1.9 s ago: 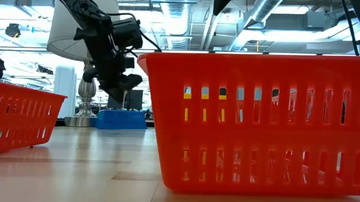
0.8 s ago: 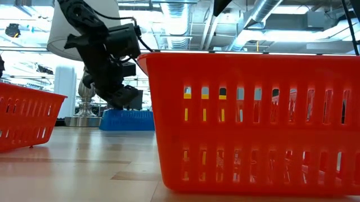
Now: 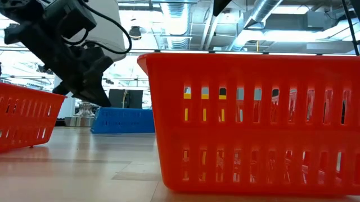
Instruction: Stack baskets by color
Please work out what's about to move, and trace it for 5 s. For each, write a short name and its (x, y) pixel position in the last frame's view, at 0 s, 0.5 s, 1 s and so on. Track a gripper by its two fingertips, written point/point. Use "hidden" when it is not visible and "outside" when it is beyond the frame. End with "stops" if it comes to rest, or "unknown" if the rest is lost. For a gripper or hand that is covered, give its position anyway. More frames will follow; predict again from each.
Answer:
robot's left gripper: (109, 108)/(109, 108) (100, 118)/(100, 118) (100, 91)/(100, 91) (92, 110)/(92, 110) (98, 100)/(98, 100) (99, 104)/(99, 104) (100, 109)/(100, 109) (74, 137)/(74, 137) (106, 65)/(106, 65) (90, 91)/(90, 91) (89, 112)/(89, 112)
robot's right gripper: (216, 14)/(217, 14) (216, 14)/(216, 14) (214, 35)/(214, 35) (214, 36)/(215, 36) (215, 36)/(215, 36) (215, 36)/(215, 36) (216, 36)/(216, 36) (215, 36)/(215, 36) (178, 42)/(178, 42) (168, 93)/(168, 93) (160, 109)/(160, 109)

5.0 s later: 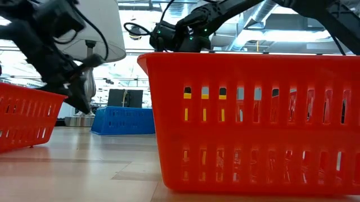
blue plastic basket: (127, 121) (129, 120) (138, 121) (142, 121) (142, 121) (142, 113) (126, 103) (120, 115) (120, 118) (119, 116) (119, 114)
yellow plastic basket: (205, 112) (205, 112) (211, 108) (214, 107) stops
robot's left gripper: (89, 112)/(89, 112) (99, 123)/(99, 123) (130, 94)/(130, 94) (113, 100)/(113, 100) (117, 112)/(117, 112) (130, 115)/(130, 115) (146, 52)/(146, 52) (137, 34)/(137, 34) (105, 68)/(107, 66) (95, 51)/(105, 36) (92, 49)/(102, 34)
robot's right gripper: (160, 109)/(160, 109) (158, 108)/(158, 108) (145, 91)/(145, 91) (184, 98)/(184, 98) (188, 118)/(188, 118) (179, 115)/(179, 115) (158, 83)/(158, 83) (169, 32)/(169, 32) (176, 38)/(178, 39) (144, 87)/(156, 93) (134, 102)/(146, 108)

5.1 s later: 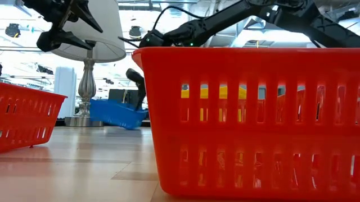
robot's right gripper: (135, 107)/(148, 113) (134, 108)/(144, 113) (142, 107)/(143, 108) (197, 53)/(197, 53) (217, 63)/(217, 63) (210, 81)/(210, 81) (209, 84)/(209, 84) (209, 84)/(208, 84) (211, 84)/(206, 85) (226, 75)/(226, 80) (252, 83)/(254, 84)

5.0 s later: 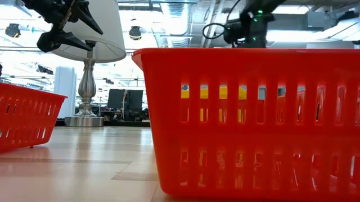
yellow plastic basket: (214, 107) (214, 107) (214, 107) (214, 107) (214, 107) (214, 108) (217, 113) (215, 117) stops
robot's left gripper: (92, 50)/(102, 35) (91, 50)/(101, 36) (91, 51)/(100, 36) (89, 52)/(98, 38) (88, 53)/(97, 38) (85, 54)/(94, 40) (84, 55)/(93, 40) (83, 55)/(93, 40) (83, 53)/(91, 37) (84, 51)/(93, 34) (83, 51)/(92, 34)
robot's right gripper: (252, 83)/(254, 84) (244, 114)/(245, 114) (208, 113)/(208, 113) (205, 96)/(205, 96) (202, 46)/(202, 46) (194, 111)/(194, 111) (201, 113)/(202, 113) (207, 102)/(208, 102) outside/(284, 2) outside outside

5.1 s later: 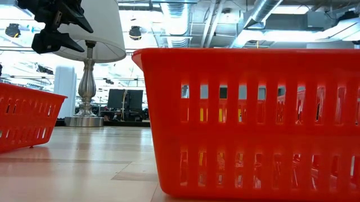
red plastic basket: (254, 122) (254, 122) (254, 122) (260, 122) (266, 121) (266, 121) (262, 118) (263, 117) (263, 117) (262, 116) (238, 118)
red plastic basket: (321, 125) (321, 125) (295, 21) (281, 24) (267, 27) (267, 27) (261, 31) (262, 53) (263, 75) (262, 92) (238, 98)
robot's right gripper: outside outside (323, 27)/(324, 27) (271, 43)/(272, 43) (308, 44)/(309, 45) (306, 56)/(308, 57) (292, 53)/(300, 57) (295, 50)/(306, 56) (278, 48)/(307, 61) (288, 80)/(323, 92) (235, 102)/(254, 108)

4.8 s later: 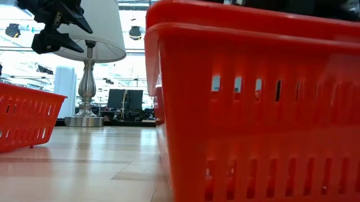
red plastic basket: (259, 116) (207, 121) (175, 121) (173, 121) (173, 121) (173, 121) (173, 121) (173, 121) (173, 121) (174, 121) (177, 121)
red plastic basket: (258, 90) (208, 111) (175, 115) (173, 115) (173, 115) (173, 115) (173, 115) (173, 115) (173, 115) (174, 115) (177, 116)
red plastic basket: (27, 116) (27, 116) (27, 116) (27, 116) (27, 116) (28, 117) (29, 118) (41, 30) (172, 20) (179, 63) (179, 79)
robot's left gripper: (83, 51)/(91, 35) (83, 51)/(91, 35) (84, 52)/(92, 36) (82, 53)/(89, 37) (81, 54)/(88, 37) (79, 55)/(86, 39) (79, 56)/(87, 40) (79, 57)/(86, 42) (79, 57)/(87, 42) stops
robot's right gripper: (269, 101)/(298, 111) (198, 107)/(209, 111) (169, 101)/(178, 105) (152, 58)/(163, 66) (98, 16)/(125, 43) (6, 53)/(50, 92) (14, 89)/(36, 106) (47, 31)/(48, 32) (199, 14)/(199, 14) (188, 61)/(189, 62) (188, 74)/(190, 75)

